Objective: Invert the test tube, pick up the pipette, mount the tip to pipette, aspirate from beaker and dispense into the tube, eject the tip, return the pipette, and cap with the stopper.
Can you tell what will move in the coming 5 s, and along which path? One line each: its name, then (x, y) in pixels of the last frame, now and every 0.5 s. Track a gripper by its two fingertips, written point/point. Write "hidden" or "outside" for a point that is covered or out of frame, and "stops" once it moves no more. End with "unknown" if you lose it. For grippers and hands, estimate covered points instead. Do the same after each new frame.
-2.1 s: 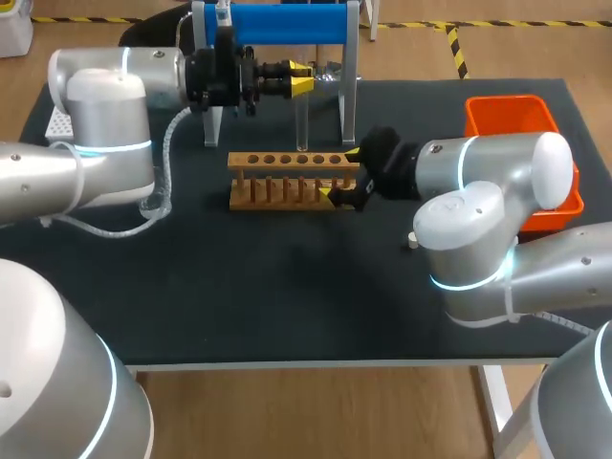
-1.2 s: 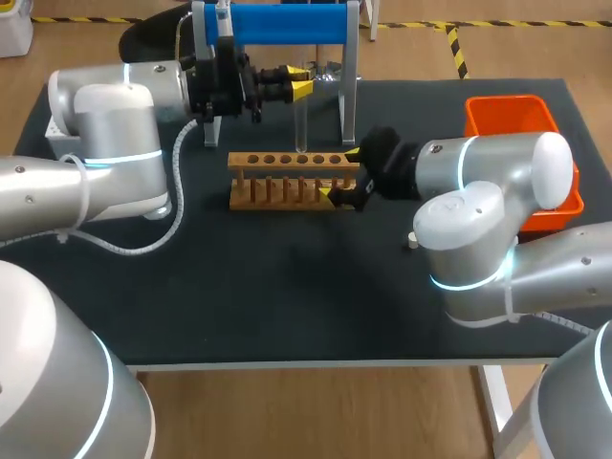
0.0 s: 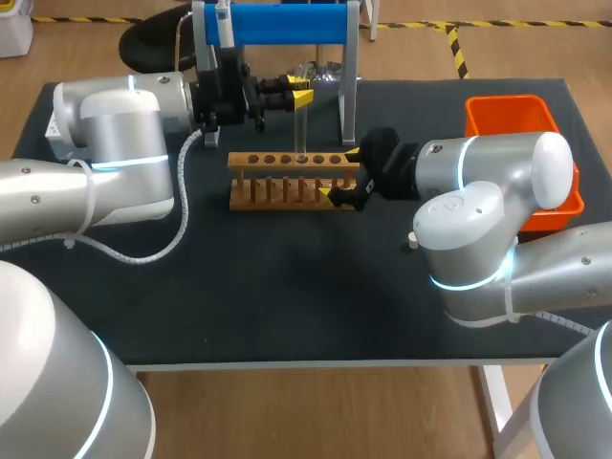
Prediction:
clear glass test tube: (301, 114) (302, 116) (303, 118) (303, 120) (303, 122) (302, 125) (301, 129) (301, 131) (302, 133) stops
robot's left gripper: (310, 85)/(313, 91) (311, 86)/(314, 92) (312, 88)/(314, 95) (313, 91)/(315, 98) (313, 96)/(315, 103) (311, 99)/(313, 105) (310, 102)/(313, 109) (310, 105)/(313, 111) (311, 108)/(314, 114) (313, 111)/(315, 117) (314, 112)/(316, 119)

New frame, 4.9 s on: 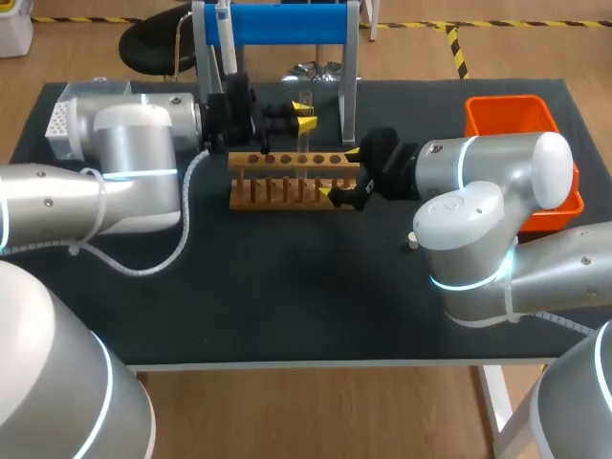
robot's left gripper: (314, 112)/(316, 118) (313, 116)/(316, 123) (314, 118)/(316, 125) (312, 121)/(315, 128) (310, 118)/(315, 132) (309, 110)/(318, 138) (278, 103)/(288, 130) (230, 105)/(247, 133) (179, 103)/(204, 127) (67, 117)/(106, 130) (55, 106)/(97, 116)

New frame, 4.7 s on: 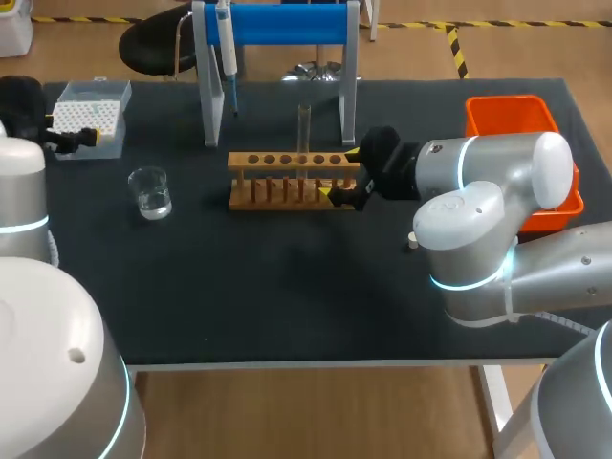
robot's left gripper: (55, 120)/(96, 130) (58, 102)/(98, 111) (62, 100)/(102, 109) (59, 96)/(99, 107) (60, 93)/(101, 104) (66, 99)/(106, 109) (69, 102)/(107, 111) (75, 101)/(104, 106) (83, 103)/(104, 106) stops

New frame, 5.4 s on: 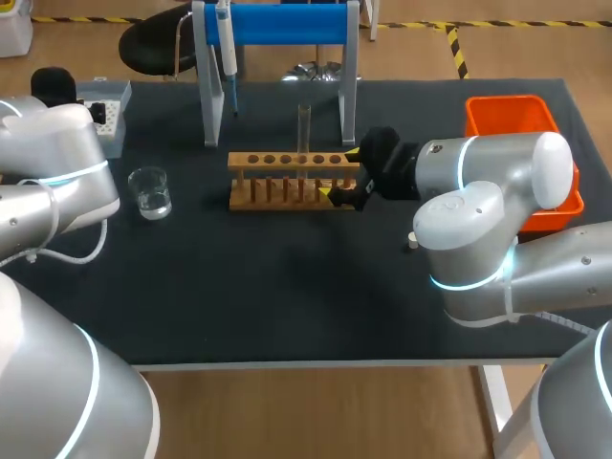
robot's left gripper: (84, 103)/(103, 105) (86, 101)/(102, 104) (89, 101)/(102, 103) (90, 102)/(102, 104) (92, 104)/(100, 105) (95, 104)/(98, 104) (94, 97)/(96, 98) (92, 94)/(94, 94) (90, 90)/(93, 91) (90, 82)/(93, 83) (107, 61)/(110, 62)

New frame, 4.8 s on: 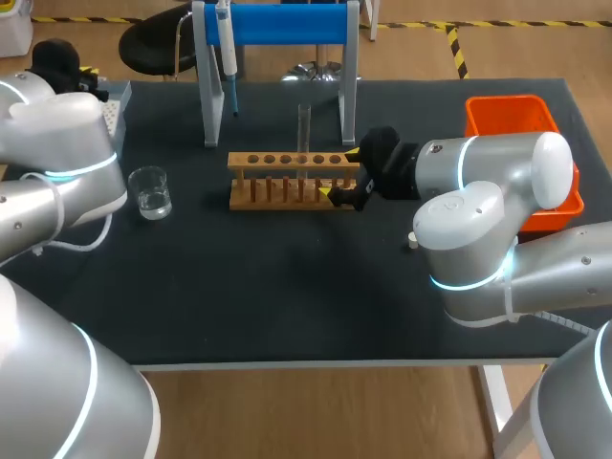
blue pipette tip: hidden (107, 75) (142, 80) (194, 99) (242, 121) (262, 129) (265, 130) (266, 130) (273, 134) (285, 142) (289, 143)
robot's left gripper: (92, 71)/(95, 72) (114, 55)/(117, 57) (131, 57)/(134, 59) (199, 85)/(200, 88) (251, 104)/(252, 107) (273, 113)/(274, 116) (274, 113)/(274, 116) (274, 113)/(275, 116) (278, 117)/(278, 120) (298, 129)/(298, 132) (298, 128)/(298, 131)
robot's right gripper: (320, 191)/(343, 160) (320, 191)/(343, 160) (320, 191)/(343, 160) (320, 191)/(343, 160) (320, 191)/(343, 160) (320, 191)/(343, 160) (332, 193)/(355, 161) (350, 196)/(362, 159) (365, 191)/(364, 154) (357, 197)/(351, 157) (339, 194)/(332, 154)

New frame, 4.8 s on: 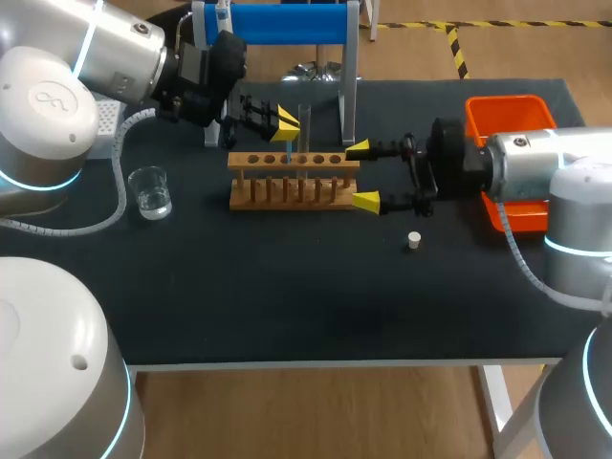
blue pipette tip: (289, 143) (289, 143) (289, 143) (289, 143) (289, 143) (289, 143) (289, 143) hidden (300, 148) (347, 157) (408, 173)
robot's left gripper: (298, 128)/(298, 131) (298, 128)/(299, 131) (298, 128)/(299, 131) (298, 128)/(299, 131) (298, 128)/(299, 131) (298, 128)/(299, 132) (298, 128)/(299, 131) (299, 129)/(299, 132) (297, 116)/(299, 144) (297, 111)/(300, 150) (297, 111)/(300, 150)
robot's right gripper: (349, 197)/(343, 157) (321, 186)/(314, 148) (298, 182)/(294, 143) (285, 173)/(282, 139) (277, 163)/(274, 140) (275, 160)/(272, 144) (275, 156)/(273, 147) (274, 152)/(273, 149) (279, 157)/(278, 155) (330, 162)/(330, 159) (392, 178)/(391, 176)

